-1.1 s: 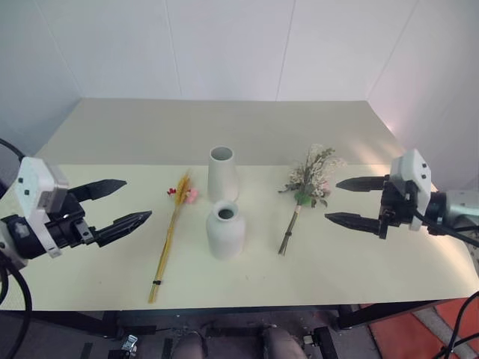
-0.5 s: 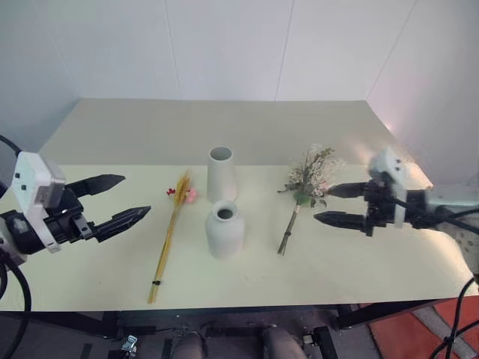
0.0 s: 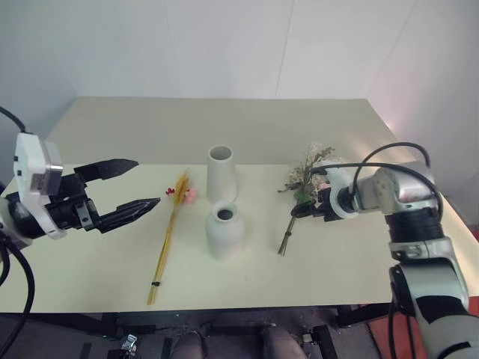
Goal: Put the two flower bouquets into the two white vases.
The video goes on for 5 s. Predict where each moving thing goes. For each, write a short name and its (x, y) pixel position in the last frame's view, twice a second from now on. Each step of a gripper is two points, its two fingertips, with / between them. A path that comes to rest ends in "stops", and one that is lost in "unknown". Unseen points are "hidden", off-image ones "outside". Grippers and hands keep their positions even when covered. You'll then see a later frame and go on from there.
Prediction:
white and pink rose bouquet: (308, 188) (299, 177) (285, 115) (239, 22) (223, 51) (207, 79) (201, 95) (204, 96) (206, 96) (211, 96) (215, 96)
yellow wheat bouquet: (171, 227) (167, 229) (166, 229) (162, 231) (162, 231) (162, 231) (165, 230) (167, 228) (164, 212) (147, 138) (147, 69)
left gripper: (139, 163)/(161, 199) (142, 169)/(164, 206) (141, 165)/(163, 201) (138, 153)/(163, 182) (136, 157)/(163, 186) (135, 161)/(163, 190) (139, 180)/(165, 201) (159, 223)/(172, 229) (168, 208)/(173, 211) (153, 144)/(158, 146) (156, 82)/(161, 85)
right gripper: (301, 201)/(291, 214) (291, 192)/(286, 197) (279, 142)/(276, 146) (231, 53)/(225, 56) (231, 84)/(220, 93) (231, 115)/(214, 131) (247, 146)/(230, 169) (286, 174)/(282, 206) (310, 195)/(316, 233) stops

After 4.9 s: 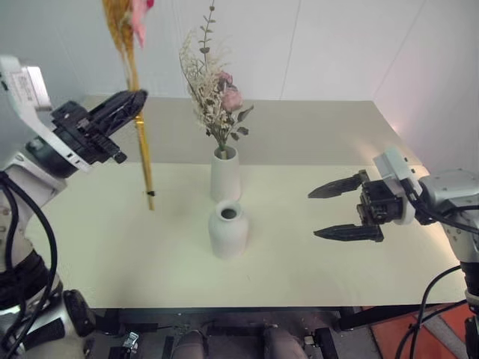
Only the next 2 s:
yellow wheat bouquet: (133, 79) (190, 88) (243, 112) (244, 153) (246, 154)
left gripper: (141, 92)/(147, 94) (195, 104)/(200, 108) (244, 132)/(250, 135) (194, 185)/(213, 209) (121, 188)/(147, 218)

